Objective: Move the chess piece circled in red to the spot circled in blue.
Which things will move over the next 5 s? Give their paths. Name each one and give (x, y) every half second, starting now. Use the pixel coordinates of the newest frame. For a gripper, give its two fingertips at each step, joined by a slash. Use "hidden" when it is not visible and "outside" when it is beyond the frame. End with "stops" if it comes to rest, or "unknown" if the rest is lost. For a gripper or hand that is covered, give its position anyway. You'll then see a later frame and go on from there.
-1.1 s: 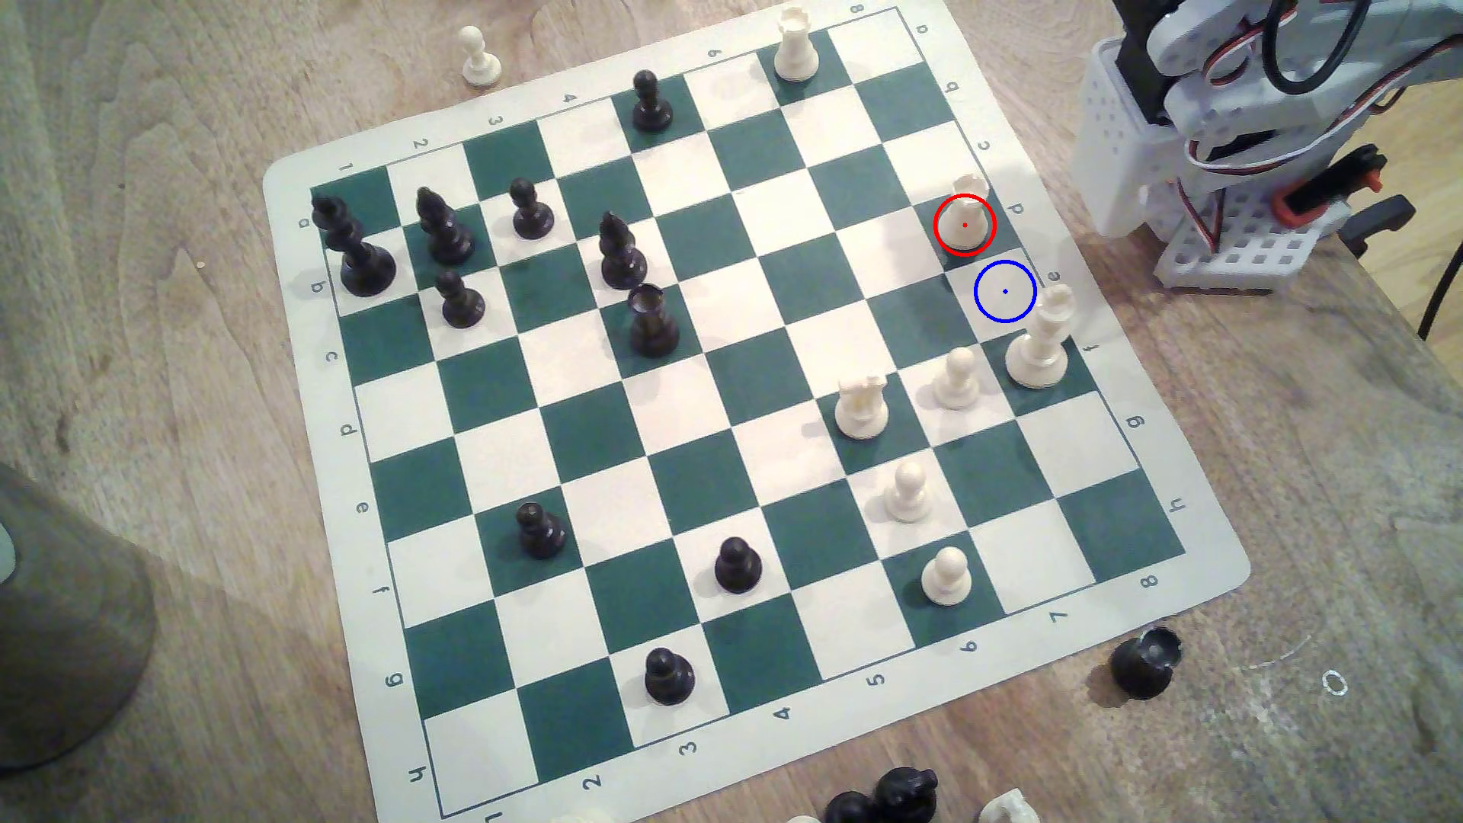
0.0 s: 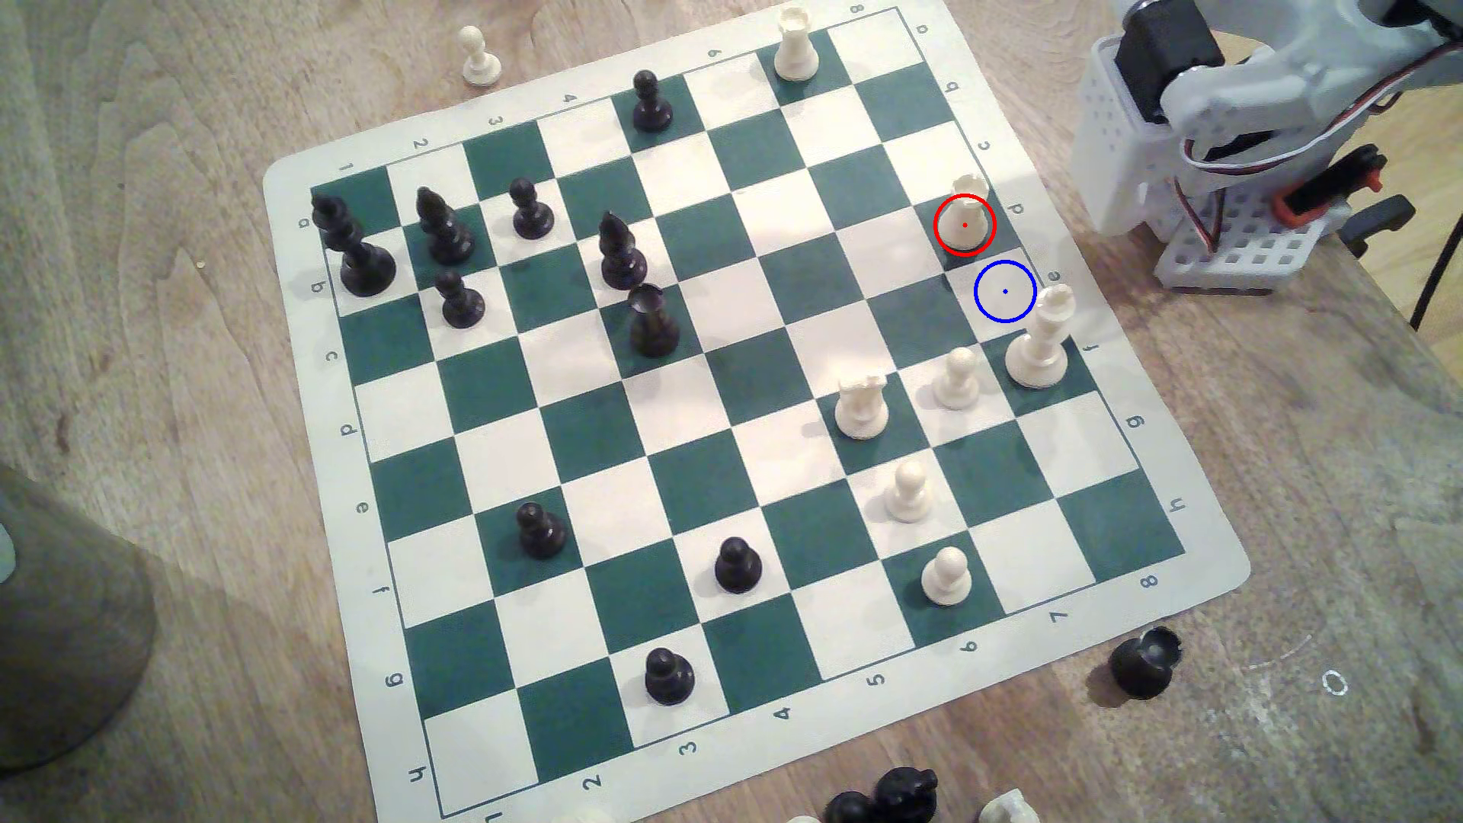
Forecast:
white robot gripper with red tips: outside outside outside (975, 116)/(964, 70) (1000, 191)/(998, 121) (1005, 218)/(991, 152) (1002, 242)/(986, 175) (983, 248)/(976, 184) (968, 243)/(968, 190) (961, 237)/(967, 199) (964, 238)/(970, 204)

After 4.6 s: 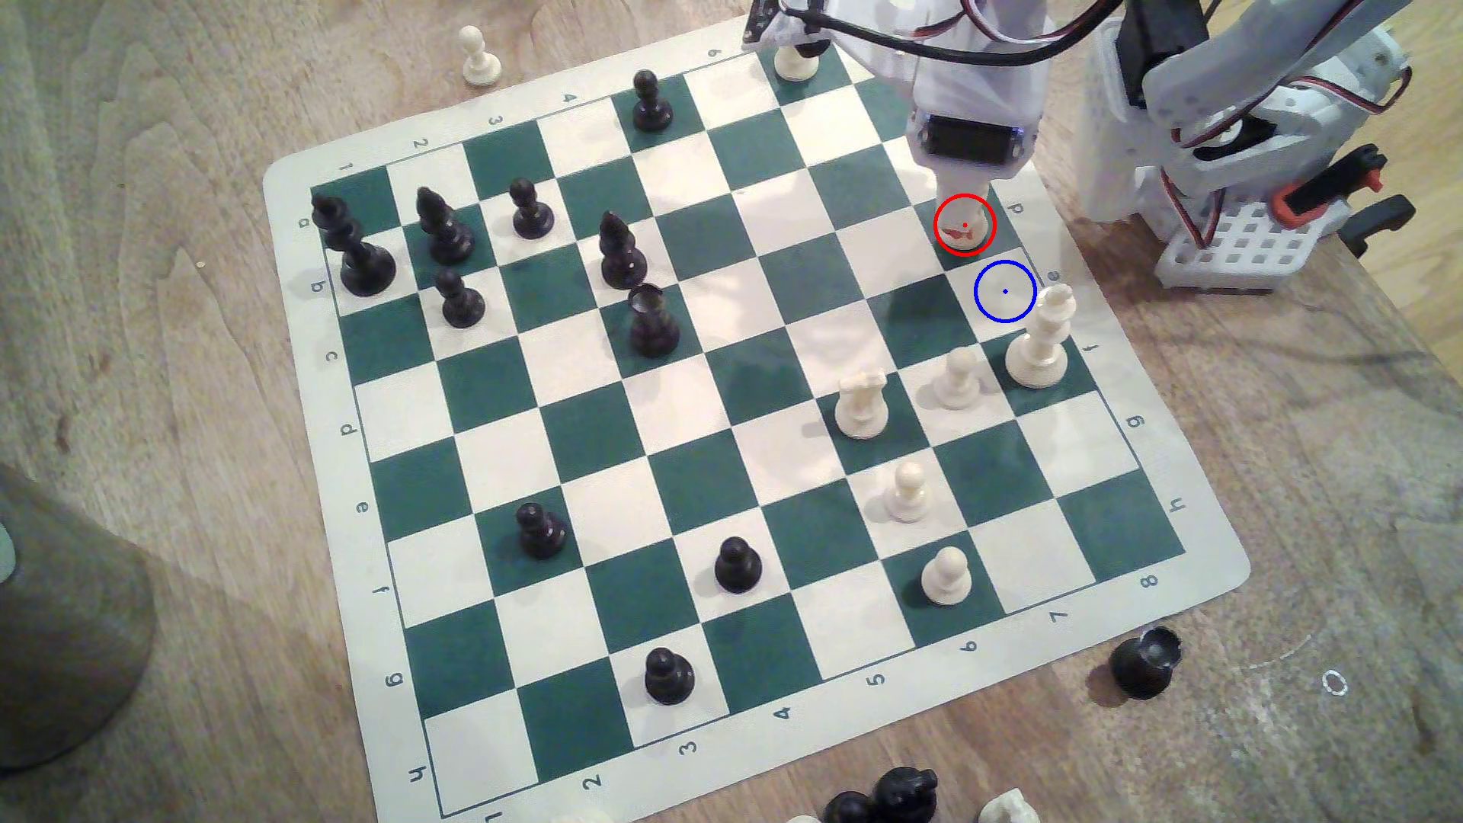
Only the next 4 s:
white chess bishop: (965, 213) (969, 216) (975, 226) (996, 257) (1007, 278) (1006, 279) (1006, 279) hidden hidden
white robot gripper with red tips: (960, 235)/(967, 201) (965, 238)/(971, 205) (973, 245)/(978, 214) (992, 269)/(995, 241) (1003, 282)/(1005, 257) (1001, 284)/(1003, 257) (1000, 295)/(1003, 257) (996, 316)/(1001, 260) (992, 338)/(999, 263)

